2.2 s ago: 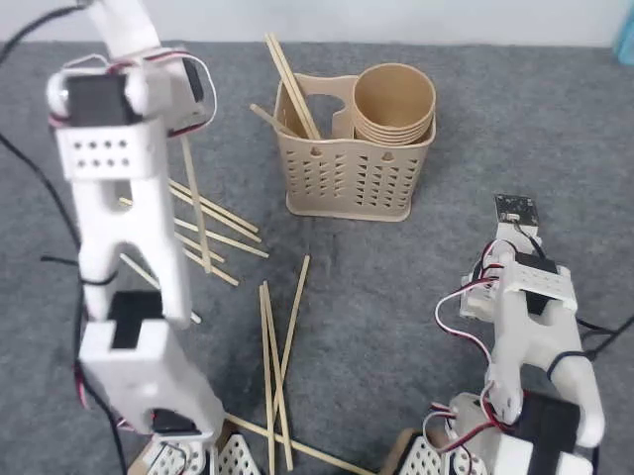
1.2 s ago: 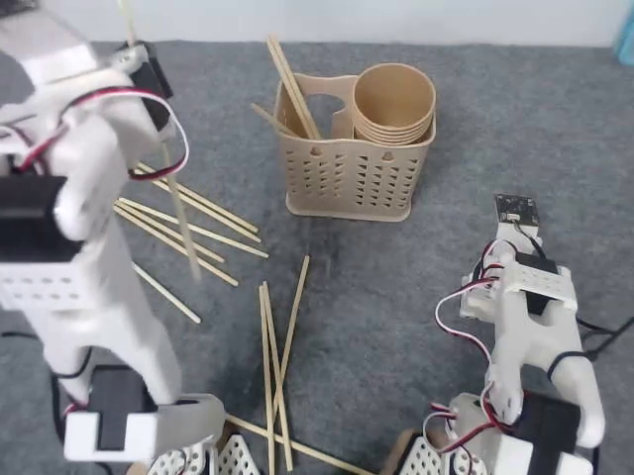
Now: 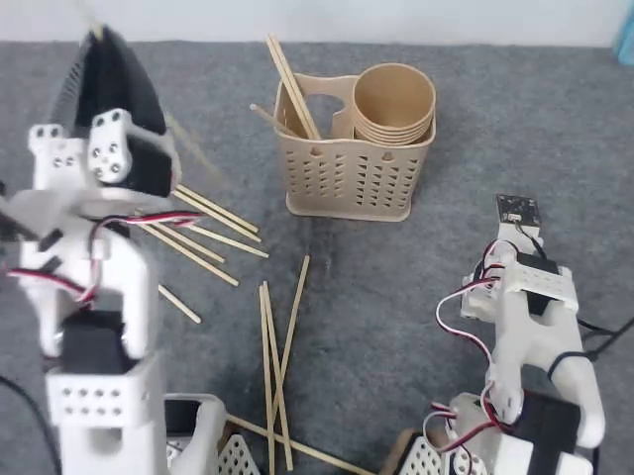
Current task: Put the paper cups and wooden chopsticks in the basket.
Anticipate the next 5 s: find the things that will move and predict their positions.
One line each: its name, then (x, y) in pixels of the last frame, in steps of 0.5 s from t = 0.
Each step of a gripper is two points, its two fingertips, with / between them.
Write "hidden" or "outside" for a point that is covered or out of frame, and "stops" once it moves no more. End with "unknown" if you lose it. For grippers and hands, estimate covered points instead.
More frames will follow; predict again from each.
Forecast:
wooden chopstick: (150, 92) (269, 66) (303, 58) (292, 78) (298, 112) (329, 138) (346, 143) (346, 143) (345, 140) (340, 129) (340, 134)
left gripper: (93, 32)/(106, 27) (221, 3)/(238, 2) (278, 0)/(292, 0) (268, 15)/(281, 14) (241, 41)/(282, 38) (117, 146)/(171, 125) (69, 266)/(97, 243) (84, 305)/(98, 287) stops
right gripper: (485, 297)/(501, 297) (485, 297)/(501, 297) (485, 297)/(501, 297) (485, 297)/(501, 297) (485, 297)/(501, 297) (485, 297)/(501, 297) (454, 296)/(471, 295) (382, 278)/(404, 276) (309, 254)/(336, 252) (291, 252)/(319, 250) (292, 265)/(319, 263)

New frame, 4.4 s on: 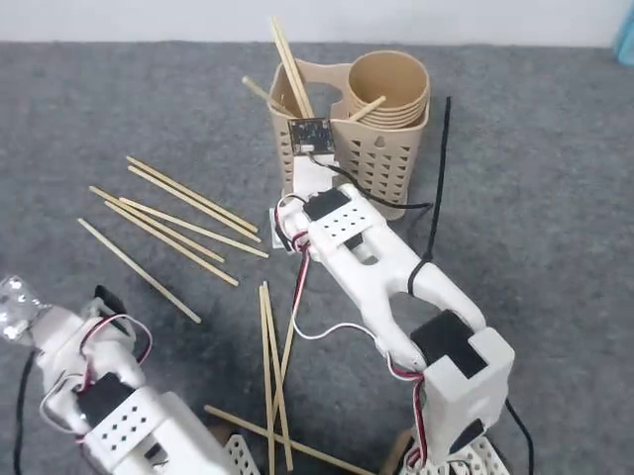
wooden chopstick: (340, 128) (340, 133) (340, 138) (340, 143) stops
wooden chopstick: (289, 342) (289, 342) (289, 342) (288, 342) (288, 342) (291, 346) (306, 346) (330, 308) (359, 206) (338, 122) (321, 111)
right gripper: (291, 249)/(319, 247) (292, 263)/(319, 261) (293, 276)/(319, 274) (293, 289)/(319, 287) (290, 291)/(311, 289) (289, 292)/(302, 292) (300, 283)/(311, 283) (320, 250)/(331, 249) (354, 158)/(370, 158) (327, 71)/(342, 69) (323, 44)/(342, 40)

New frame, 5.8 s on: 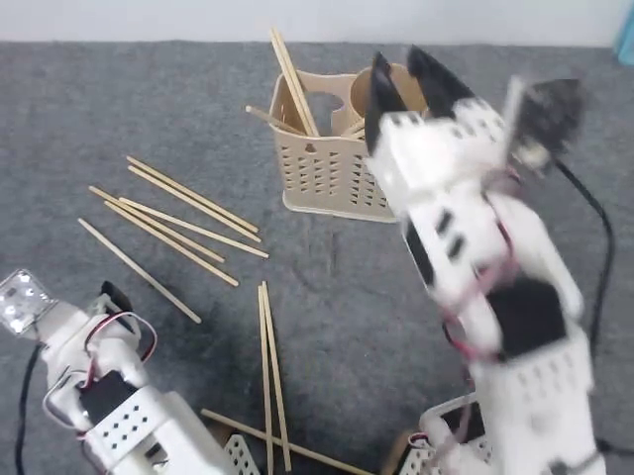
wooden chopstick: (277, 376) (277, 376) (277, 376) (277, 376) (277, 376) (277, 376) (298, 374) (301, 375) (308, 376) (320, 345) (323, 213)
wooden chopstick: (266, 381) (266, 381) (266, 381) (266, 381) (267, 381) (270, 381) (286, 379) stops
right gripper: (379, 53)/(413, 47) (288, 235)/(314, 224) (271, 264)/(293, 257) (263, 306)/(285, 298) (260, 321)/(282, 314) (259, 322)/(278, 315) (271, 315)/(286, 311) (269, 318)/(283, 312) (274, 315)/(285, 310) (283, 282)/(293, 278) (289, 154)/(302, 151)

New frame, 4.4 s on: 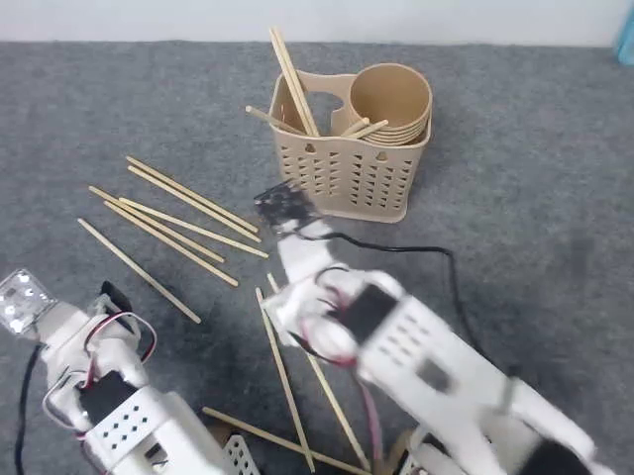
wooden chopstick: (319, 371) (322, 239) (326, 107) (326, 65) (326, 83) (325, 101) stops
left gripper: (89, 301)/(104, 283) (89, 301)/(104, 283) (89, 301)/(104, 283) (89, 301)/(104, 283) (89, 301)/(104, 283) (89, 301)/(104, 283) (89, 301)/(104, 283) (97, 301)/(113, 284) (99, 307)/(116, 290) (96, 318)/(113, 301) (95, 321)/(113, 304)
right gripper: (281, 308)/(291, 303) (288, 180)/(300, 177) (295, 51)/(309, 50) (308, 5)/(329, 4) (325, 15)/(356, 12) (342, 24)/(383, 19) (287, 228)/(318, 216) (268, 296)/(292, 286) (262, 313)/(282, 305) (259, 319)/(277, 311) (261, 295)/(276, 287)

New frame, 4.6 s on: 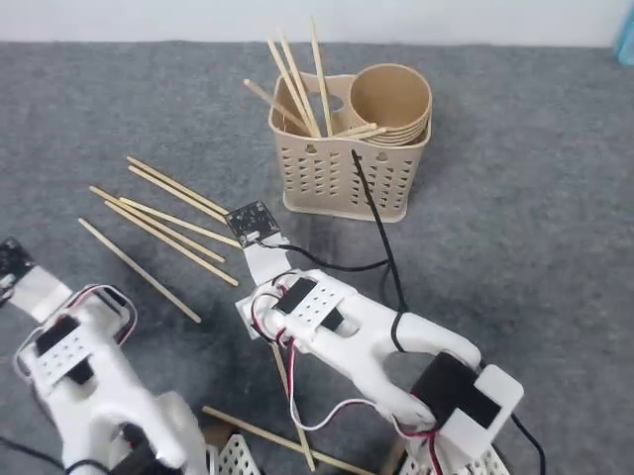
wooden chopstick: (285, 380) (291, 378) (297, 375) (301, 373) (301, 373) (301, 373) (319, 293) (342, 192) (364, 91) (359, 53) (344, 88)
right gripper: (259, 321)/(276, 313) (261, 289)/(276, 281) (264, 257)/(276, 249) (262, 241)/(274, 232) (246, 287)/(260, 276) (251, 317)/(265, 307) (287, 237)/(302, 229) (332, 129)/(347, 125) (376, 22)/(392, 21) (368, 0)/(382, 0) (346, 33)/(359, 32)

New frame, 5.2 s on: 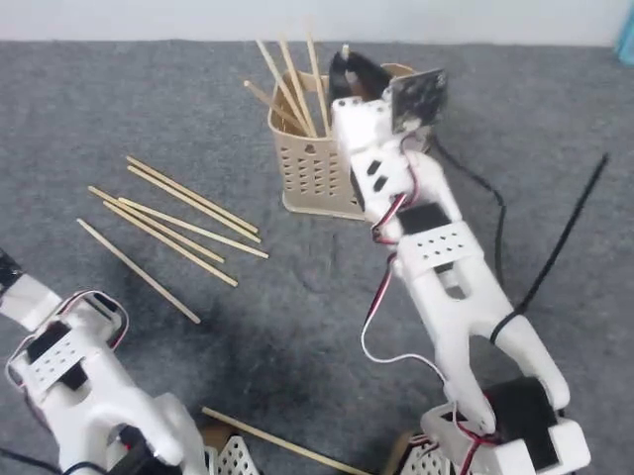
wooden chopstick: (337, 117) (333, 111) (329, 106) (326, 102) stops
wooden chopstick: (292, 445) (292, 445) (292, 445) (292, 445) (293, 446) (294, 451) hidden hidden hidden (338, 179) (337, 75)
left gripper: (90, 327)/(107, 309) (83, 330)/(100, 312) (77, 334)/(92, 314) (67, 337)/(81, 317) (46, 341)/(58, 321) (40, 341)/(52, 321) (40, 341)/(52, 321) (44, 340)/(56, 319) (65, 330)/(79, 311) (78, 318)/(93, 300) (71, 311)/(84, 293)
right gripper: (338, 54)/(351, 53) (320, 178)/(332, 169) (303, 301)/(312, 285) (288, 410)/(295, 388) (282, 450)/(286, 430) (281, 449)/(284, 439) (277, 441)/(280, 430) (279, 407)/(285, 398) (308, 276)/(320, 270) (330, 156)/(347, 151) (324, 36)/(340, 34)

